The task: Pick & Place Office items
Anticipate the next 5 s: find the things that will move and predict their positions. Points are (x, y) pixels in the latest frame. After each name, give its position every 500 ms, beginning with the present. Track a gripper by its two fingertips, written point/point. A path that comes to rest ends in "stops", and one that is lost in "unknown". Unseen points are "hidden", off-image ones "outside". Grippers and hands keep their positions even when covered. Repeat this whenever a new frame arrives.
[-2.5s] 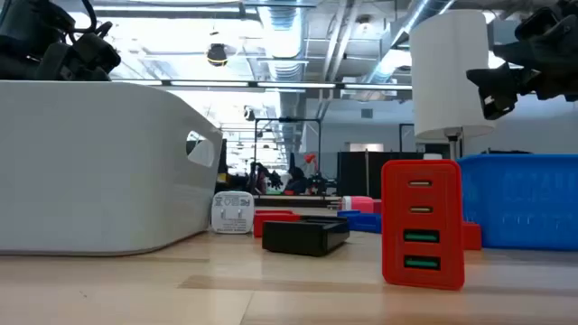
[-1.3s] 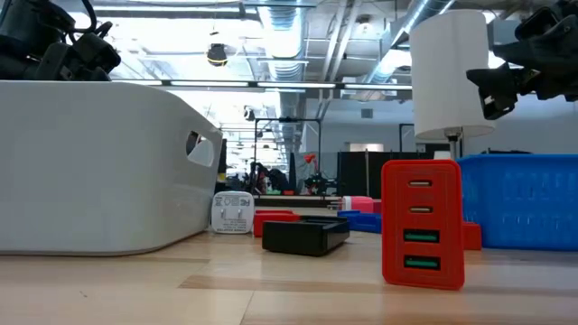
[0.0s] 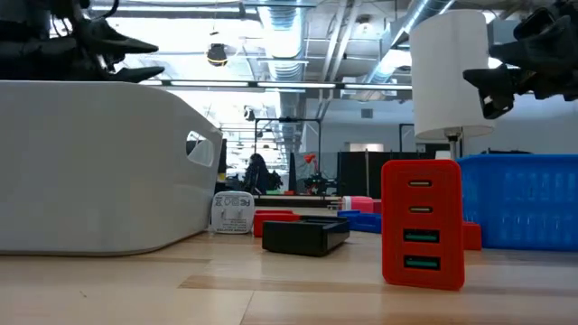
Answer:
red multiport USB charger: (388, 208) (388, 208) (388, 208) (388, 208) (388, 208) (388, 208) (388, 208) (388, 208) (378, 208) (365, 208) (361, 199)
pink and white charger: (358, 205) (358, 205) (358, 205) (358, 205) (358, 205) (358, 205) (358, 205) (358, 205) (345, 205) (329, 206) (322, 206)
robot's left gripper: (165, 68)/(160, 50) (171, 69)/(169, 52) (171, 65)/(169, 49) (167, 39)/(162, 23) (162, 15)/outside outside outside outside stops
robot's right gripper: (484, 55)/(463, 74) outside outside outside (374, 17)/(373, 32) (367, 120)/(364, 125) (385, 166)/(374, 166) (376, 196)/(366, 191) (365, 211)/(357, 205) (348, 209)/(348, 205) (365, 205)/(369, 203)

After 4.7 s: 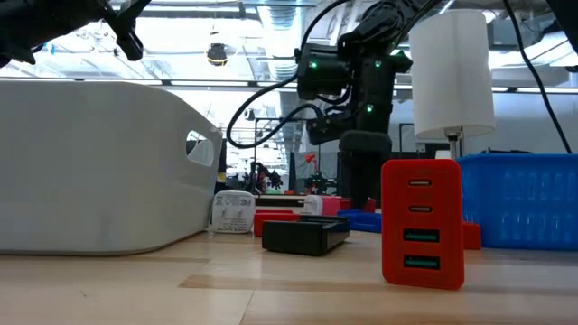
red multiport USB charger: (360, 208) (360, 181) (336, 89) (299, 25) (284, 16) (283, 18) (280, 24) (277, 31) (251, 31) (210, 28) hidden
robot's left gripper: outside outside outside (158, 22)/outside (195, 33)/outside (254, 25)/outside (272, 38)/outside (271, 38)/(273, 9) (269, 39)/(271, 16) (225, 49)/(228, 28) outside
robot's right gripper: (355, 210)/(356, 206) (364, 186)/(367, 187) (355, 84)/(354, 97) (295, 9)/(303, 28) (275, 5)/(285, 24) (282, 13)/(291, 30) (279, 24)/(287, 39) (275, 26)/(284, 40) (269, 19)/(282, 35) outside/(297, 9) outside/(312, 1)

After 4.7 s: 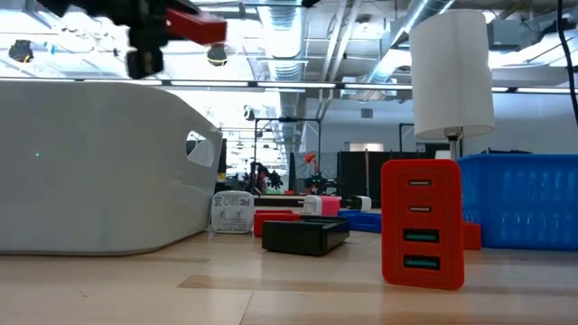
red multiport USB charger: (194, 26) hidden (27, 14) (67, 44) hidden hidden hidden hidden hidden hidden hidden
robot's left gripper: (192, 27)/(190, 5) outside outside (113, 43)/(88, 22) (117, 125)/(101, 118) (124, 141)/(103, 135) (123, 154)/(102, 150) (108, 175)/(85, 173) (107, 177)/(84, 175) (112, 176)/(85, 173) (129, 159)/(105, 153)
robot's right gripper: outside/(306, 5) outside outside outside outside outside stops

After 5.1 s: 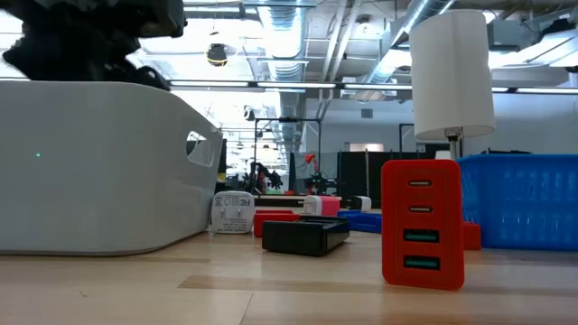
robot's left gripper: (134, 149)/(111, 142) (169, 57)/(154, 37) outside outside outside outside outside outside outside outside outside
robot's right gripper: outside outside outside outside (463, 1)/(394, 40) (473, 120)/(407, 150) (409, 104)/(355, 114) (490, 154)/(415, 157) (474, 131)/(395, 135) (438, 129)/(370, 134) (444, 191)/(378, 185)

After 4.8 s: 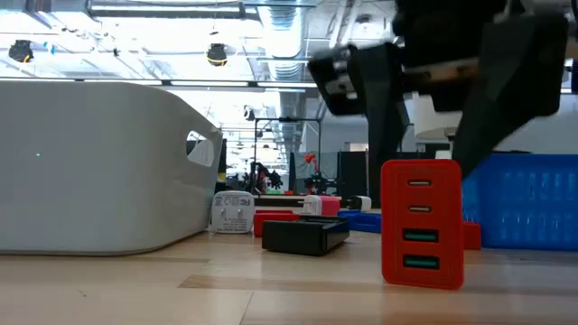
red multiport USB charger: (423, 224) (397, 221) (402, 221) (402, 154) (356, 50) hidden hidden hidden hidden hidden hidden
robot's right gripper: (450, 179)/(382, 175) (439, 193)/(375, 188) (468, 273)/(396, 262) (432, 217)/(386, 217) (376, 33)/(346, 52) outside outside outside stops

